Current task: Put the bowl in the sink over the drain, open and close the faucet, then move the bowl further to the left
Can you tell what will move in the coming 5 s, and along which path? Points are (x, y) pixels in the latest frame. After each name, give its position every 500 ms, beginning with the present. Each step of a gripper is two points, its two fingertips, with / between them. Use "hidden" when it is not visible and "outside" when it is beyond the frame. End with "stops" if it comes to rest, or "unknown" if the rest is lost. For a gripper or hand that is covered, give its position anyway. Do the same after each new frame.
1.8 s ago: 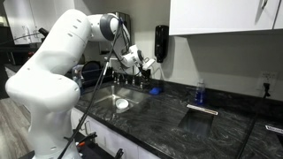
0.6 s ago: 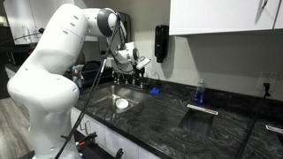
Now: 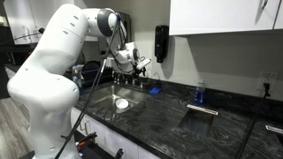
gripper: (144, 76)/(138, 81) (144, 76)/(138, 81) (144, 76)/(138, 81) (145, 78)/(138, 83) (145, 79)/(137, 83) (145, 81)/(139, 84) (146, 84)/(144, 86) (145, 84)/(145, 84) stops

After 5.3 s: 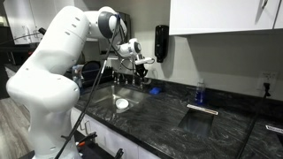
gripper: (144, 81)/(143, 81) (140, 77)/(137, 78) (135, 74)/(129, 78) (129, 82)/(122, 86) (128, 88)/(120, 91) (127, 89)/(119, 93) (115, 89)/(107, 93) (128, 97)/(120, 101) (130, 98)/(122, 102) (125, 97)/(118, 100) (120, 96)/(113, 100)

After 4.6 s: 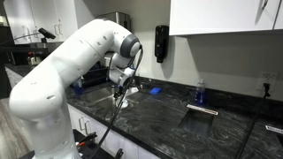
small white bowl: (122, 104) (122, 104) (122, 104) (122, 104) (122, 104) (120, 102) (121, 101) (117, 96) (111, 96) (110, 97) (120, 101)
gripper: (124, 97)/(116, 100) (119, 96)/(113, 100) (119, 98)/(112, 101) (121, 100)/(114, 103) (118, 102)/(112, 104) (116, 103)/(114, 104) (116, 101)/(115, 102) (112, 98)/(111, 98) (106, 96)/(106, 96) (105, 99)/(105, 99) (119, 104)/(118, 105)

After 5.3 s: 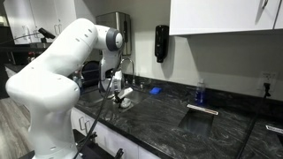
small white bowl: (125, 103) (121, 101) (115, 97) (118, 98) (121, 100) (124, 101) (120, 100) (116, 100) stops
gripper: (120, 104)/(120, 105) (116, 103)/(116, 103) (110, 98)/(109, 98) (108, 101)/(107, 101) (118, 103)/(117, 104) (120, 102)/(119, 103) (116, 101)/(115, 101) (112, 99)/(111, 100) (114, 96)/(110, 100) (111, 92)/(105, 96) (116, 91)/(110, 95)

